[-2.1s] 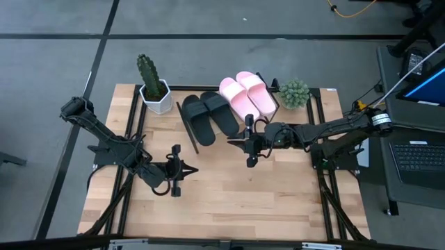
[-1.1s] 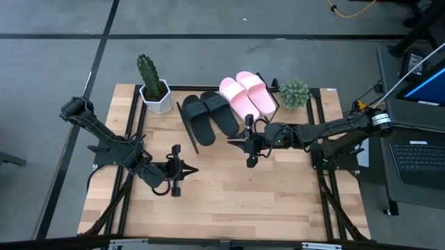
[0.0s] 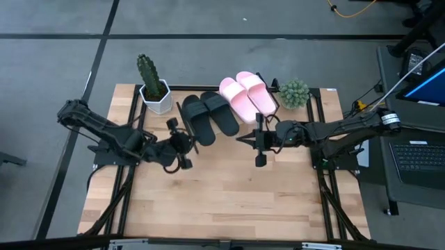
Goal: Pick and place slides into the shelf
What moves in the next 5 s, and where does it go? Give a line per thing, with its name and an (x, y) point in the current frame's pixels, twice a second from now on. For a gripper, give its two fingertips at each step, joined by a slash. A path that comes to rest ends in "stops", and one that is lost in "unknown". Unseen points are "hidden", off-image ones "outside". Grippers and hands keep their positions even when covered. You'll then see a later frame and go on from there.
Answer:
robot's left gripper: (200, 138)/(200, 138) (196, 127)/(196, 127) (194, 118)/(197, 124) (195, 113)/(197, 119) (192, 112)/(195, 118) (192, 112)/(193, 114) (193, 112)/(193, 112) (193, 111)/(193, 111) (194, 115)/(194, 115) (193, 113)/(194, 115) (191, 110)/(194, 115)
robot's right gripper: (236, 139)/(236, 139) (242, 142)/(242, 142) (242, 142)/(242, 142) (244, 143)/(244, 143) (244, 143)/(244, 143) stops

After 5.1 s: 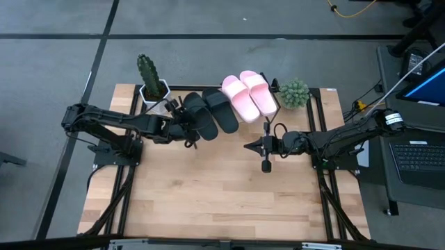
robot's left gripper: (192, 110)/(196, 116) (193, 114)/(196, 122) (195, 143)/(196, 143) (182, 138)/(182, 138) (181, 145)/(181, 145) stops
robot's right gripper: (244, 147)/(244, 146) (244, 147)/(244, 146) (244, 147)/(244, 146) (245, 149)/(245, 149) (260, 145)/(260, 145) (282, 141)/(282, 141) (289, 142)/(289, 141) (280, 149)/(280, 148) stops

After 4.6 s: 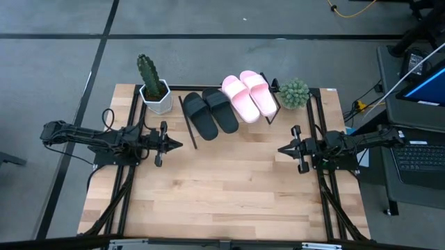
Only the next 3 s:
robot's right gripper: (278, 151)/(278, 150) (279, 151)/(279, 150) (281, 141)/(281, 140) stops

